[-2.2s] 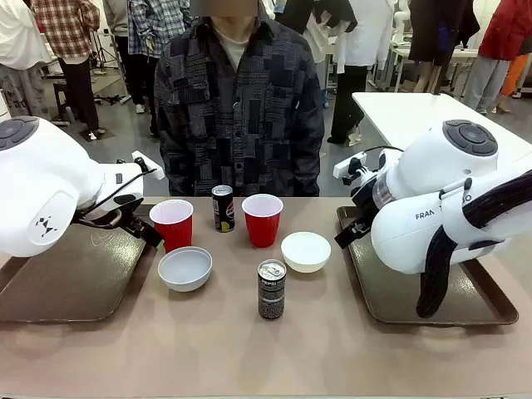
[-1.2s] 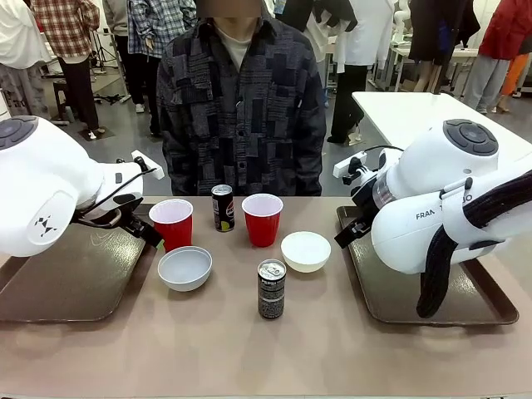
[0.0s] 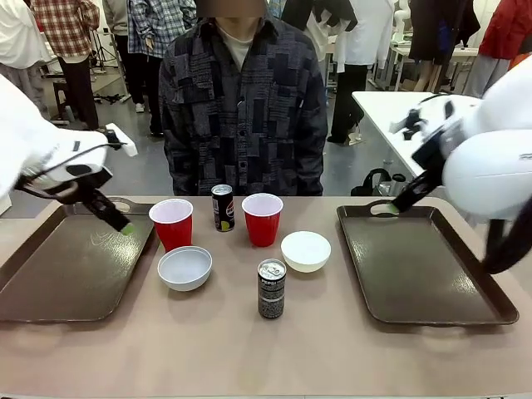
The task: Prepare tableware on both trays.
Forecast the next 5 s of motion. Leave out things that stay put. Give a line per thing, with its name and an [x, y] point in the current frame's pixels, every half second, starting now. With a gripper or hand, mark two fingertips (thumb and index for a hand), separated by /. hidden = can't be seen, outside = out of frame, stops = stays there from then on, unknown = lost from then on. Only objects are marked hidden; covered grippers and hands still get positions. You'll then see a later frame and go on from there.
robot's left gripper: [125, 233]/[103, 211] [100, 244]/[80, 220] [103, 242]/[84, 219] [72, 273]/[61, 247] [55, 280]/[46, 252] [55, 256]/[49, 248] [3, 225]/[1, 239] outside [12, 194]/[1, 216] stops
robot's right gripper: [427, 187]/[400, 209] [469, 189]/[441, 214] [464, 188]/[437, 213] [459, 236]/[436, 260] [475, 237]/[451, 264] [485, 232]/[471, 232] [523, 241]/[521, 223] outside [526, 232]/[523, 213] stops

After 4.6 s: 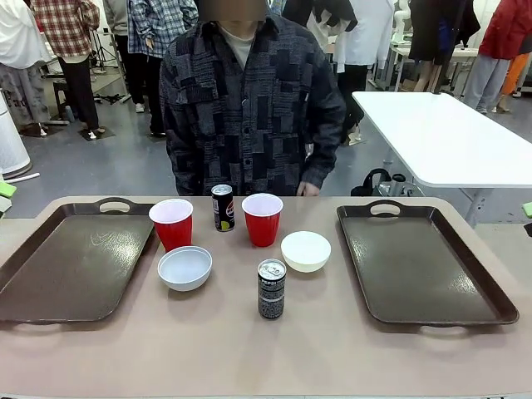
red plastic cup: [263, 219] [263, 219] [262, 219] [256, 175] [245, 100] [255, 94] [342, 154] [407, 199] [417, 210] stops
hand on the right: [298, 195]/[306, 200] [283, 194]/[292, 202] [261, 205]/[280, 214] [242, 177]/[257, 190] [252, 105]/[228, 116] [264, 90]/[244, 102] [329, 147]/[353, 159] [385, 196]/[425, 203] outside outside outside
robot's left gripper: [13, 195]/[2, 218] [13, 195]/[2, 218] [13, 195]/[2, 218] [17, 193]/[5, 215] [89, 185]/[60, 185] [158, 252]/[118, 235] [173, 260]/[132, 250] [177, 263]/[136, 252] [189, 249]/[149, 248] [183, 257]/[143, 255] [174, 268]/[154, 267]

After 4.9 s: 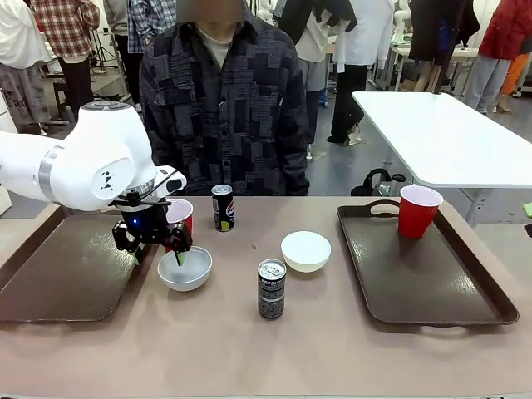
red plastic cup: [172, 225] [172, 225] [172, 225] [172, 225] [172, 225] [172, 225] [156, 211] [109, 209] [95, 219] stops
pale gray bowl: [185, 268] [185, 268] [185, 271] [170, 265] [140, 239] [108, 205] [102, 199] [73, 216] [24, 238] [57, 240] [81, 246]
hand on the left: outside outside outside [190, 175]/[185, 183] [191, 187]/[174, 199] [192, 209]/[157, 226] [175, 201]/[137, 217] [130, 202]/[92, 214] [116, 204]/[74, 211] outside outside
robot's left gripper: [177, 265]/[147, 264] [178, 269]/[153, 269] [168, 272]/[161, 272] [149, 273]/[148, 273] [111, 227]/[109, 227] [83, 202]/[81, 202] [80, 198]/[78, 198] [28, 220]/[26, 220] outside [49, 231]/[48, 232] [60, 247]/[58, 248]

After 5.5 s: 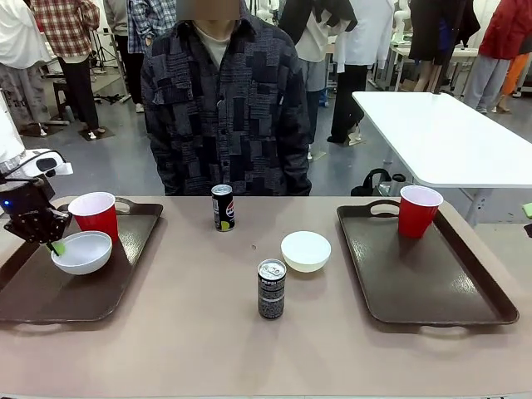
black Pepsi can: [223, 208] [223, 208] [223, 208] [223, 208] [223, 208] [223, 208] [223, 208] [227, 191] [234, 132] [241, 63] [289, 129]
hand on the right: outside outside outside [297, 195]/[303, 199] [278, 180]/[279, 187] [241, 181]/[234, 191] [219, 194]/[212, 205] [220, 183]/[215, 195] [236, 124]/[219, 131] [254, 54]/[223, 56] [284, 119]/[278, 121]
robot's left gripper: [63, 253]/[56, 253] [66, 255]/[50, 256] [38, 242]/[0, 239] [29, 215]/outside [29, 219]/outside [22, 195]/outside outside outside outside stops
robot's right gripper: [529, 234]/[526, 214] [529, 234]/[526, 214] [529, 234]/[526, 214] [528, 234]/[526, 214] [528, 234]/[526, 214] [527, 235]/[521, 218] [472, 216]/[445, 212] [407, 208]/[372, 205] [404, 205]/[369, 201] [387, 218]/[352, 219] [353, 215]/[318, 218]

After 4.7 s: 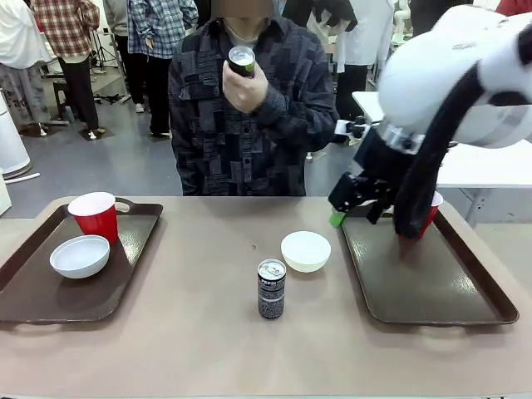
black Pepsi can: [243, 71] [320, 168] [382, 223] stops
hand on the left: outside outside outside outside outside outside outside outside [203, 185]/[198, 190] [241, 226]/[227, 244] [280, 267]/[256, 298]
hand on the right: [255, 63]/[225, 62] [303, 156]/[313, 160] [368, 222]/[388, 219] [360, 215]/[387, 204] outside outside outside outside outside outside outside
robot's right gripper: [368, 222]/[332, 225] [358, 220]/[323, 225] [428, 269]/[393, 281] [428, 268]/[393, 279] [428, 267]/[394, 279] [426, 264]/[390, 275] [409, 233]/[370, 239] [394, 216]/[356, 220] [384, 209]/[346, 214] [359, 211]/[324, 215] [346, 215]/[311, 219]

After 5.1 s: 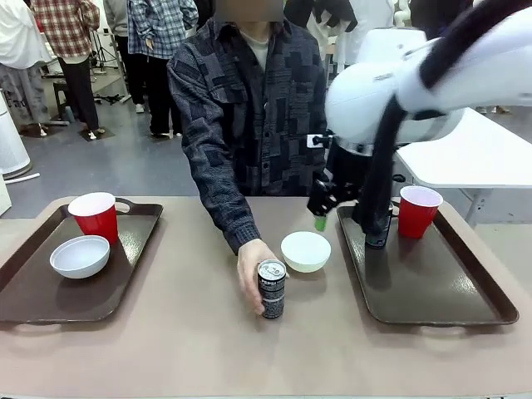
white bowl: [306, 251] [306, 251] [306, 251] [306, 251] [306, 251] [306, 251] [306, 251] [306, 251] [298, 252] [294, 250] [337, 266]
black Pepsi can: [271, 288] [261, 255] [227, 127] [215, 70] [190, 118] [144, 180] [132, 205] stops
hand on the left: [288, 275]/[262, 308] [275, 242]/[265, 264] [231, 110]/[245, 135] [204, 58]/[233, 69] [197, 100]/[196, 116] [155, 171]/[133, 175] [138, 195]/[118, 196] [122, 179]/[116, 180] outside outside outside
robot's right gripper: [354, 221]/[318, 227] [391, 245]/[355, 257] [388, 246]/[353, 258] [377, 233]/[341, 242] [357, 221]/[319, 225] [357, 221]/[319, 225] [338, 234]/[303, 233] [322, 247]/[312, 246] [321, 253]/[315, 253] [317, 250]/[316, 250] [355, 259]/[354, 259]

